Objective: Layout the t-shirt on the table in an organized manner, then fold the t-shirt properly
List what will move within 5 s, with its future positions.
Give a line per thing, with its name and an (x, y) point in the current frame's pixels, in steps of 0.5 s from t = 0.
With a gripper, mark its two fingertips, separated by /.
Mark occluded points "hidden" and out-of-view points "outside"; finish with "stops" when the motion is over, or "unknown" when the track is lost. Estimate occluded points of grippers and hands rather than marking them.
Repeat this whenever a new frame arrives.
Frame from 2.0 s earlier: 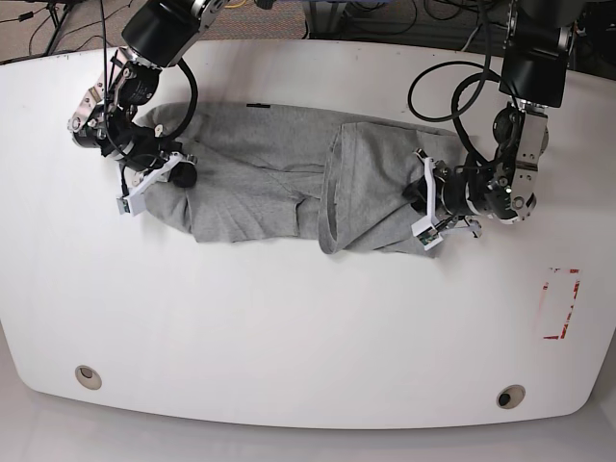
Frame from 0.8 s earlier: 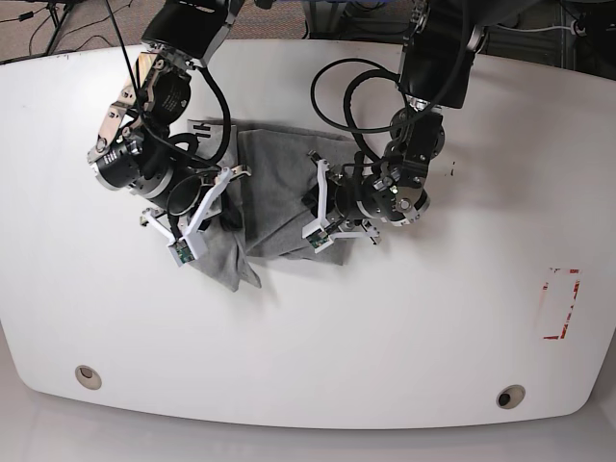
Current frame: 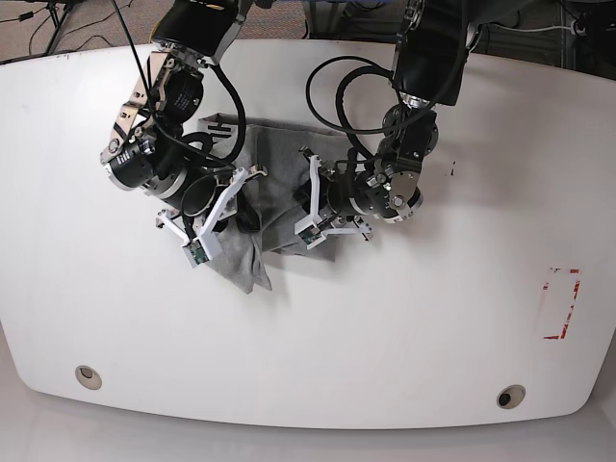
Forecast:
grey printed t-shirt: (273, 194) (278, 193) (279, 191) (281, 190) (295, 194) stops
robot's left gripper: (307, 196)/(301, 189) (306, 196)/(300, 188) (306, 195)/(299, 187) (309, 200)/(298, 189) (334, 222)/(321, 211) (369, 272)/(348, 256) (491, 291)/(469, 279) (524, 289)/(501, 280) (530, 287)/(507, 278) (529, 279)/(506, 270) (529, 277)/(506, 268)
robot's right gripper: (252, 230)/(247, 232) (269, 230)/(264, 232) (284, 227)/(265, 236) (307, 224)/(259, 250) (263, 225)/(214, 245) (264, 201)/(217, 222) (269, 191)/(225, 208) (309, 175)/(267, 199) (316, 175)/(274, 201) (282, 181)/(238, 202) (289, 164)/(246, 185)

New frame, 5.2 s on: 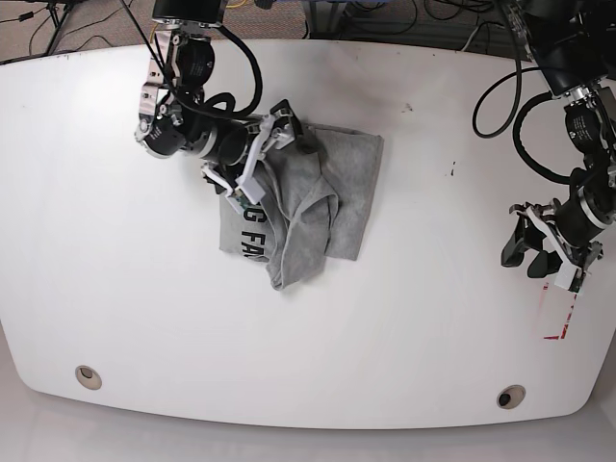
grey printed t-shirt: (298, 194) (298, 193) (303, 194) (305, 195) (305, 194) (305, 194) (305, 194) (301, 192) (291, 203) (295, 209) (306, 210)
robot's left gripper: (529, 277)/(506, 268) (529, 272)/(507, 262) (533, 270)/(511, 260) (528, 264)/(505, 252) (463, 241)/(443, 222) (363, 210)/(358, 205) (309, 182)/(304, 176) (319, 162)/(315, 156) (327, 209)/(323, 205) (345, 245)/(341, 240) (347, 271)/(343, 265)
robot's right gripper: (308, 154)/(266, 178) (375, 147)/(336, 180) (349, 175)/(308, 209) (318, 216)/(278, 240) (311, 240)/(271, 263) (240, 258)/(235, 261) (262, 264)/(257, 267) (248, 243)/(243, 245) (220, 204)/(215, 206) (260, 180)/(255, 183) (219, 224)/(213, 228)

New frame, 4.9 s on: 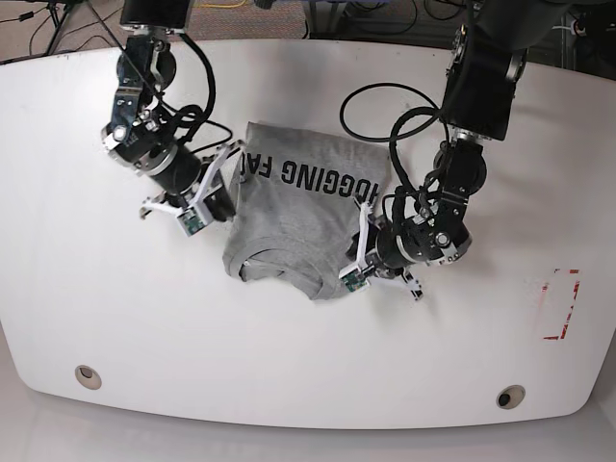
grey printed t-shirt: (305, 210) (309, 212) (312, 215) (387, 206) (508, 190) (568, 178) (594, 177) stops
robot's left gripper: (352, 260)/(348, 254) (296, 260)/(290, 255) (291, 229)/(285, 225) (384, 221)/(379, 218) (500, 205)/(495, 201) (558, 194)/(553, 190) (586, 217)/(581, 214) (520, 254)/(514, 251) (485, 212)/(478, 209) (464, 102)/(456, 100) (442, 10)/(435, 8)
robot's right gripper: (235, 211)/(230, 215) (178, 246)/(172, 249) (180, 243)/(174, 246) (181, 243)/(175, 246) (182, 243)/(176, 246) (184, 236)/(178, 239) (191, 225)/(184, 228) (190, 229)/(184, 233) (170, 200)/(164, 203) (168, 108)/(162, 110) (185, 24)/(179, 25)

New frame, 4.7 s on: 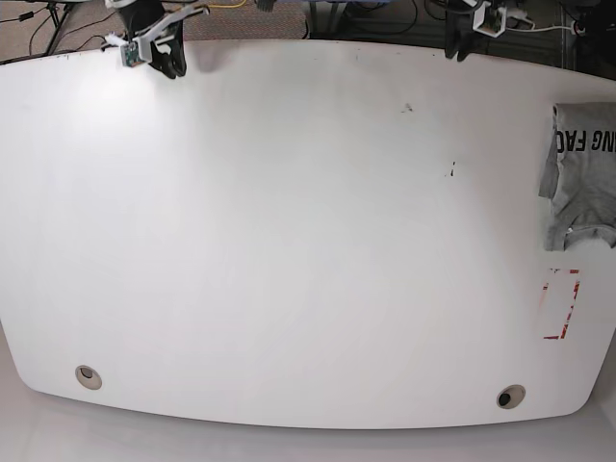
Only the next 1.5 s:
robot's left gripper: (460, 62)/(453, 60) outside outside outside
robot's right gripper: (175, 78)/(169, 80) outside outside outside

